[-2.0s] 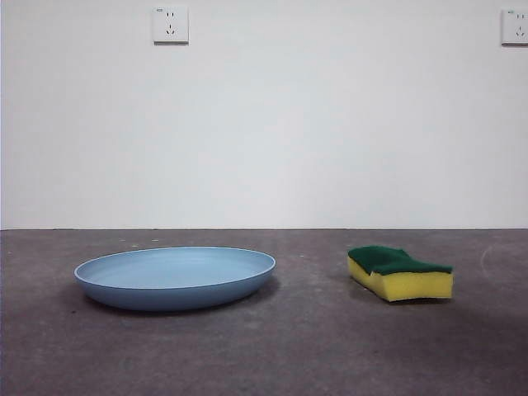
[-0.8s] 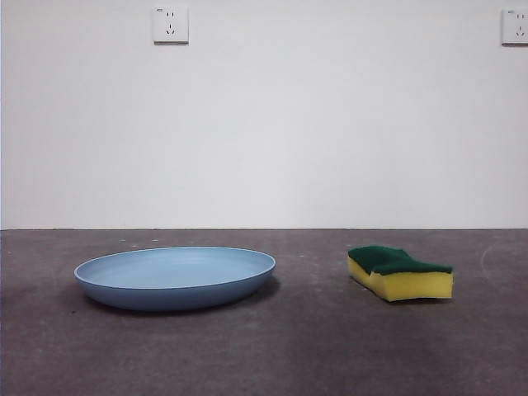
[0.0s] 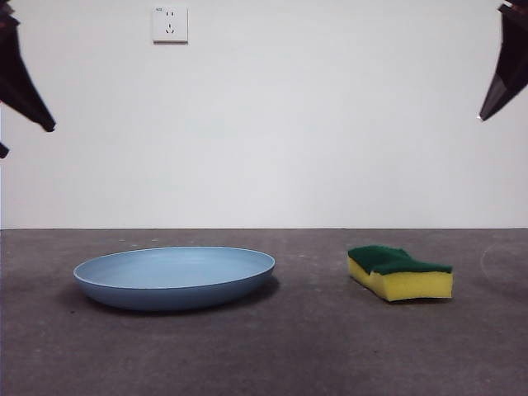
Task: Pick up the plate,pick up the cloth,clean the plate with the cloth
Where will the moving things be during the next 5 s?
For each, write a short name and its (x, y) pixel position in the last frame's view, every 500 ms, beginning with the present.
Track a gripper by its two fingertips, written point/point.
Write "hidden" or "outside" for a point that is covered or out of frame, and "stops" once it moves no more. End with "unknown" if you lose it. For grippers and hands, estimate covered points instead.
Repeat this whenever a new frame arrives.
blue plate: (174, 278) (174, 278) (174, 278) (174, 278) (173, 278) (169, 227) (157, 202) (157, 202) (173, 200) (221, 204) (243, 212)
yellow and green sponge: (399, 274) (399, 274) (399, 274) (399, 274) (399, 274) (399, 274) (400, 274) (398, 270) (355, 218) (269, 142) (253, 199)
left gripper: (6, 154)/(52, 129) (68, 178)/(111, 165) (80, 252)/(123, 246) (82, 266)/(126, 261) (99, 277)/(113, 276) (99, 205)/(108, 206) (88, 176)/(96, 177) (89, 176)/(97, 177) (104, 173)/(112, 174) (149, 171)/(157, 172) (169, 172)/(177, 172)
right gripper: (480, 120)/(526, 147) (471, 116)/(526, 144) (471, 116)/(526, 144) (471, 116)/(526, 144) (470, 115)/(526, 143) (400, 137)/(465, 161) (367, 233)/(426, 237) (375, 269)/(413, 261) (355, 211)/(365, 209) (268, 135)/(278, 134) (255, 193)/(265, 191)

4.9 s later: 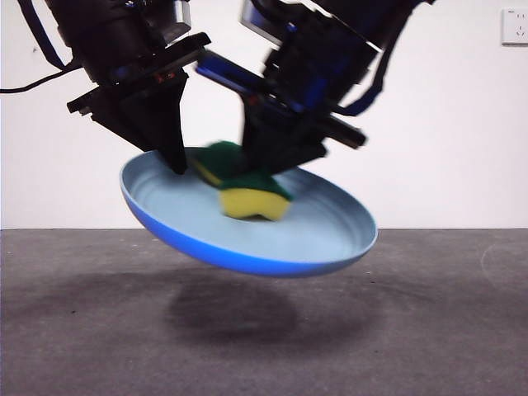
blue plate: (248, 212) (231, 210) (241, 203) (252, 191) (242, 198) (242, 186) (219, 201) (176, 241) (159, 270) (160, 277) (162, 276)
yellow and green sponge: (241, 181) (284, 243) (272, 200) (243, 196) (299, 210) (234, 169) (305, 210) (361, 145) (392, 63) (407, 57) (391, 158)
left gripper: (173, 172)/(181, 173) (159, 169)/(167, 170) (166, 167)/(173, 167) (174, 160)/(182, 159) (161, 165)/(168, 164) (159, 162)/(167, 162) (145, 169)/(153, 169) (108, 213)/(115, 214) (89, 250)/(107, 251) (79, 220)/(125, 217) (73, 104)/(120, 92)
right gripper: (245, 176)/(255, 174) (280, 235)/(291, 233) (269, 196)/(280, 194) (244, 191)/(255, 190) (295, 209)/(306, 208) (226, 168)/(236, 167) (298, 210)/(309, 208) (352, 144)/(363, 143) (383, 60)/(393, 59) (396, 54)/(407, 53) (384, 154)/(394, 153)

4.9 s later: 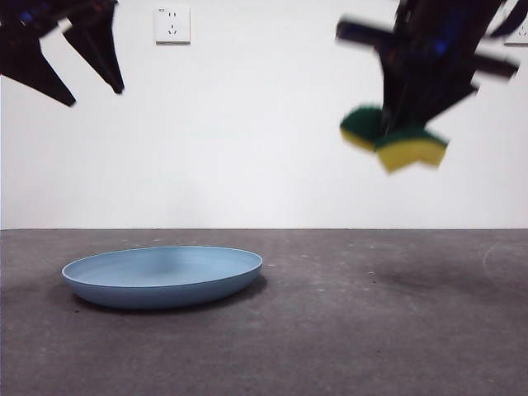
yellow and green sponge: (394, 139) (383, 232) (386, 269) stops
left gripper: (73, 104)/(120, 92) outside outside outside (0, 30)/(40, 10) (0, 46)/(34, 26) (0, 69)/(15, 48) (0, 83)/(5, 62) outside outside outside
right gripper: (386, 135)/(396, 134) (376, 229)/(386, 227) (352, 270)/(401, 264) (339, 257)/(415, 255) (370, 170)/(444, 177) (385, 48)/(445, 60) (425, 0)/(470, 43) (450, 0)/(490, 60) stops

